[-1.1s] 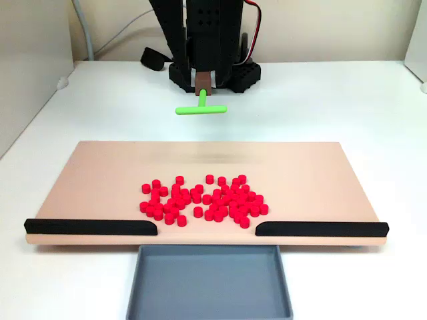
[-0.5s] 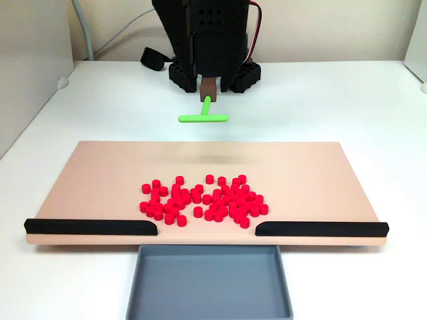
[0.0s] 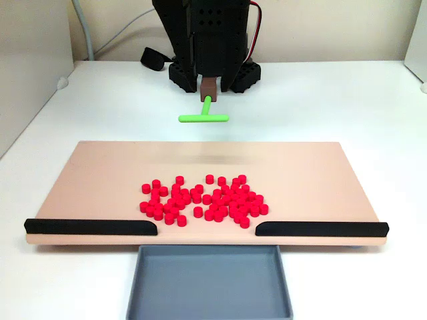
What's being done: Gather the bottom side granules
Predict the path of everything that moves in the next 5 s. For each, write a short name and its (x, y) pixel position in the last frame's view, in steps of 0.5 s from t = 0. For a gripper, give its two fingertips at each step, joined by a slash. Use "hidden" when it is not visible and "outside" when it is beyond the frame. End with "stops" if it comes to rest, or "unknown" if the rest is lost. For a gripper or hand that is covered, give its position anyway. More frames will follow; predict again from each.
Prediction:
green T-shaped tool with brown handle: (206, 103) (207, 103) (207, 103) (207, 102) (208, 113) (206, 128) (206, 142) (212, 148) (213, 154) (213, 156) (212, 160)
black robot gripper: (197, 89)/(220, 89) (198, 89)/(221, 89) (198, 89)/(221, 89) (198, 88)/(221, 89) (199, 98)/(220, 99) (197, 113)/(218, 114) (197, 127)/(218, 128) (202, 133)/(222, 133) (203, 138)/(223, 138) (203, 141)/(223, 141) (202, 145)/(223, 145)

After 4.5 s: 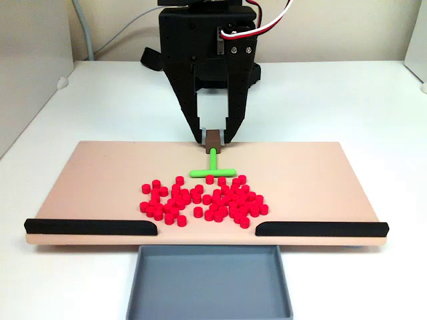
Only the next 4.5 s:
green T-shaped tool with brown handle: (213, 156) (212, 160) (211, 165) (209, 166) (206, 164) (206, 150) (212, 118) (213, 100) (205, 106) (205, 109)
black robot gripper: (203, 141)/(223, 141) (202, 145)/(223, 145) (201, 149)/(222, 149) (199, 150)/(221, 150) (196, 148)/(218, 149) (197, 135)/(219, 136) (201, 104)/(223, 105) (202, 88)/(224, 88) (194, 92)/(216, 92) (194, 95)/(216, 95)

